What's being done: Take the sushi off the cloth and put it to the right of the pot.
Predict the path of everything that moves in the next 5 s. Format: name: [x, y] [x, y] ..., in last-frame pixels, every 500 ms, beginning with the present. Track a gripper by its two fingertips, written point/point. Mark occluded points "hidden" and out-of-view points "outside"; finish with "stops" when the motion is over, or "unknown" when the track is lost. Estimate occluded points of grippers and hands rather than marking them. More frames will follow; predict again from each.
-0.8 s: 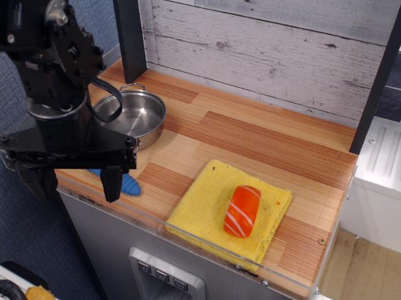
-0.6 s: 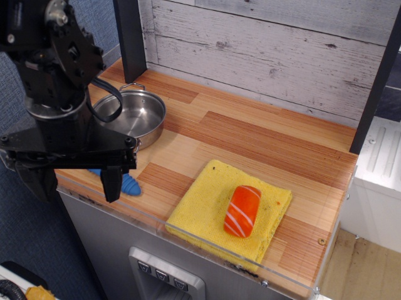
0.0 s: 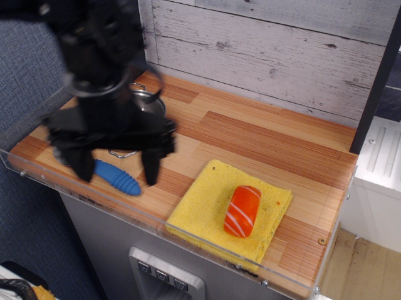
orange salmon sushi: [242, 211] [242, 211] [242, 211] [242, 211] [240, 208] [236, 205] [232, 201] [230, 177] [227, 141] [217, 122] [205, 110]
black robot gripper: [86, 182]/[151, 184] [176, 176]/[238, 189] [194, 191]/[252, 203] [211, 206]/[267, 217] [214, 209]/[265, 219] [213, 209]/[259, 217] [212, 208]/[253, 215] [210, 185]/[251, 191] [206, 151]/[248, 156] [197, 131]/[235, 135] [186, 119]/[222, 121]

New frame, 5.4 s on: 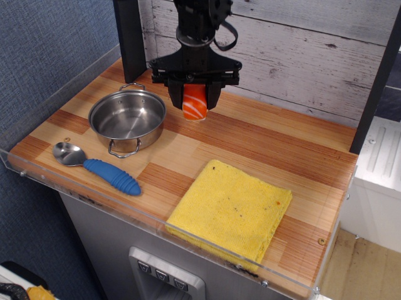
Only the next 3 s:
black robot gripper: [178, 109]/[211, 110] [183, 110]/[213, 109] [183, 108]/[219, 106] [179, 98]/[220, 97] [174, 83]/[218, 82] [126, 118]/[178, 118] [64, 169]/[123, 164]

